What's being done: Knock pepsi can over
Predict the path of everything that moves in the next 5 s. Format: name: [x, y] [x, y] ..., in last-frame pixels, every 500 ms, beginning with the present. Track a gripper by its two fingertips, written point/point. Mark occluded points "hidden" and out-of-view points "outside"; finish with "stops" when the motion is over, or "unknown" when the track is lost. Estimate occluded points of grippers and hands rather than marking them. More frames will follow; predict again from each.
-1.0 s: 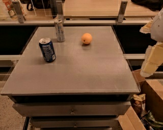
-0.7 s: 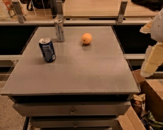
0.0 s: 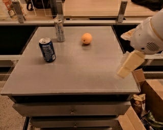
robot gripper: [118, 77]/[122, 37] [110, 72]/[117, 31] [110, 72]/[117, 30] [97, 68]/[104, 27] [86, 64]/[90, 26] [77, 62]/[79, 27] [71, 62]/[72, 30] [64, 63]/[65, 33] [59, 64]/[60, 36] [54, 65]/[55, 38] [50, 66]/[51, 40]

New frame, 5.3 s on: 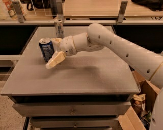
blue pepsi can: [47, 50] [47, 50] [46, 51] [47, 51] [54, 47] [62, 44] [70, 46] [79, 49] [86, 54] [91, 60] [97, 65]
robot gripper: [48, 67]/[49, 41] [45, 64]/[47, 42] [42, 60]/[45, 44] [42, 56]/[46, 45] [51, 53]/[54, 41] [59, 50]/[62, 38] [68, 52]/[70, 40] [79, 57]/[79, 44] [87, 62]/[83, 47] [95, 67]/[86, 50] [103, 73]/[89, 53]

